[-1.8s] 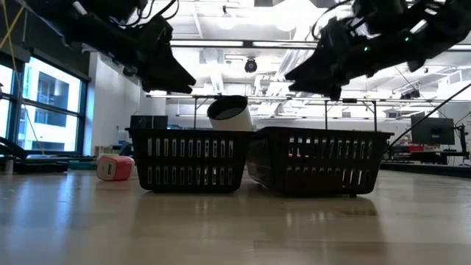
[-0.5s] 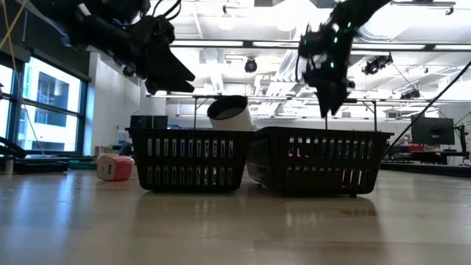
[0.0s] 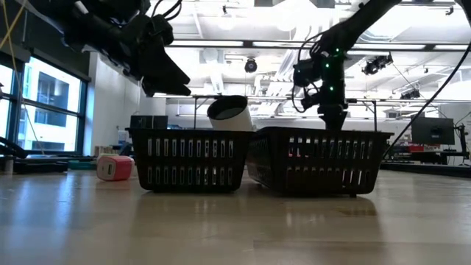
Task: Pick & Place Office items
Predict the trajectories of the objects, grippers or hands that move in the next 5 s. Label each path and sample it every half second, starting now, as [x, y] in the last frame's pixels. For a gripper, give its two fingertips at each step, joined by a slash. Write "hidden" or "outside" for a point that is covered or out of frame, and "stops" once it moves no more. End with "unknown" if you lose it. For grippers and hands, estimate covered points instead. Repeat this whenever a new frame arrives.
robot's right gripper: [336, 141]/[339, 137] [346, 149]/[348, 145] [345, 158]/[346, 155] [341, 163]/[342, 160] [347, 172]/[347, 168] [344, 172]/[344, 169] [336, 170]/[340, 168] [333, 169]/[337, 167] [334, 168]/[336, 168] [317, 139]/[320, 139] [283, 45]/[284, 50]

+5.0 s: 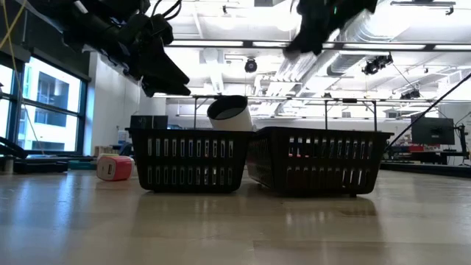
pink and white USB charger: [292, 52] [268, 30] [272, 43] [279, 68] [280, 93] [275, 108] [276, 117] [276, 122] hidden [300, 176] [300, 176]
robot's left gripper: [189, 92]/[188, 82] [201, 89]/[199, 77] [209, 83]/[207, 73] [211, 78]/[209, 67] [213, 69]/[210, 56] [214, 67]/[211, 54] [214, 67]/[211, 54] [214, 69]/[210, 56] [213, 69]/[210, 56] [178, 67]/[175, 55] [146, 91]/[143, 83]
robot's right gripper: [284, 51]/[285, 55] [260, 28]/[258, 34] [262, 42]/[259, 50] [283, 49]/[280, 58] [268, 86]/[266, 95] [262, 110]/[260, 117] [267, 121]/[264, 128] [264, 112]/[259, 127] [261, 70]/[254, 88] [277, 50]/[274, 61] [278, 75]/[281, 80]

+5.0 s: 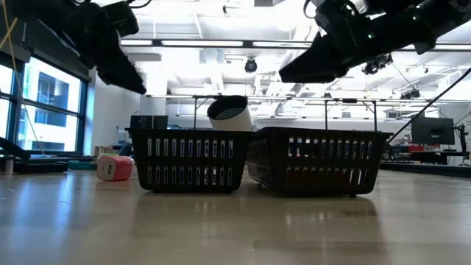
green USB charger: [108, 162] [108, 162] [108, 162] [108, 162] [108, 162] [108, 162] [108, 162] [108, 162] [108, 162] [109, 160] [135, 119]
robot's left gripper: [146, 91]/[143, 83] [140, 96]/[136, 90] [141, 100]/[144, 97] [120, 106]/[123, 106] [107, 136]/[104, 141] [112, 142]/[107, 149] [116, 144]/[111, 150] [112, 154]/[105, 162] [105, 161]/[101, 167] [105, 161]/[102, 166] [131, 131]/[131, 134]
robot's right gripper: [278, 75]/[281, 80] [272, 68]/[278, 77] [272, 74]/[272, 84] [257, 97]/[257, 105] [259, 92]/[257, 104] [264, 101]/[260, 111] stops

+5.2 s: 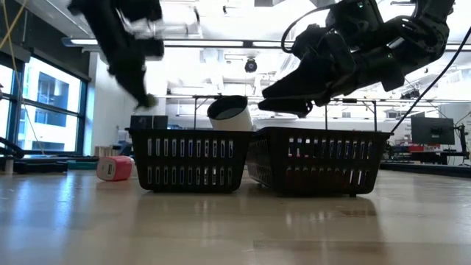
green USB charger: [147, 102] [153, 63] [170, 69] [194, 78] [215, 79] [224, 74] [229, 69] [227, 72] [227, 72] [226, 69] [224, 66]
robot's left gripper: [147, 107]/[147, 107] [158, 67]/[157, 63] [169, 75]/[168, 74] [195, 82]/[195, 85] [217, 86]/[217, 89] [222, 80]/[222, 83] [227, 76]/[227, 79] [227, 74]/[227, 78] [229, 72]/[229, 76] [240, 56]/[240, 59] [209, 30]/[209, 32]
robot's right gripper: [262, 96]/[258, 106] [256, 64]/[252, 81] [240, 39]/[239, 64] [228, 62]/[234, 85] [223, 59]/[228, 83] [222, 57]/[228, 80] [222, 56]/[228, 79] [224, 63]/[227, 75] [224, 64]/[227, 75] [224, 64]/[227, 74] [225, 62]/[227, 71]

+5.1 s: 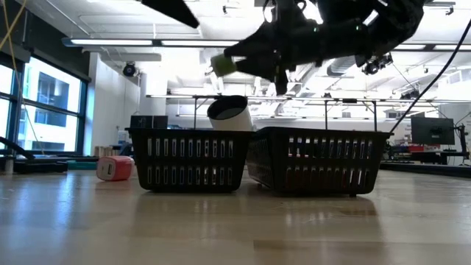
green USB charger: [223, 65] hidden hidden hidden hidden hidden hidden [212, 1] [212, 1] [216, 9] [217, 29]
robot's left gripper: [199, 26]/[199, 26] [188, 40]/[189, 35] [196, 31]/[194, 19] [208, 16]/[204, 3] [213, 6]/outside outside [217, 5]/outside [217, 4]/outside [216, 4]/outside [219, 14]/[216, 4] [220, 36]/[217, 26]
robot's right gripper: [226, 53]/[228, 62] [239, 8]/[241, 16] outside outside/[225, 6] outside outside outside outside outside outside/[217, 1] outside/[222, 7]

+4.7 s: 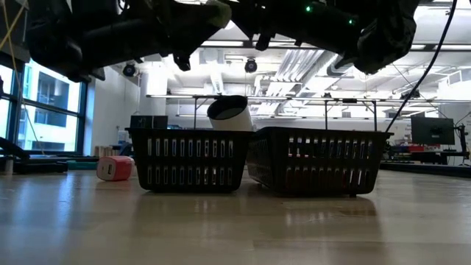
green USB charger: [219, 14] [216, 40] [227, 47] [236, 50] [244, 46] [244, 48] [244, 49] [244, 50] [244, 50] [244, 47] [262, 24]
robot's left gripper: [221, 21]/[218, 11] [217, 48]/[214, 40] [230, 54]/[228, 47] [241, 52]/[240, 46] [242, 52]/[242, 46] [243, 50]/[243, 43] [241, 55]/[241, 49] [241, 56]/[240, 50] [241, 56]/[240, 50] [241, 56]/[241, 48] [226, 48]/[224, 40]
robot's right gripper: outside/[218, 0] [236, 18]/[237, 35] [239, 30]/[239, 49] [238, 31]/[239, 49] [238, 31]/[239, 49] [235, 38]/[235, 55] [234, 34]/[235, 51] [234, 39]/[235, 47] [235, 40]/[235, 47] [234, 37]/[235, 44] [255, 9]/[255, 16]

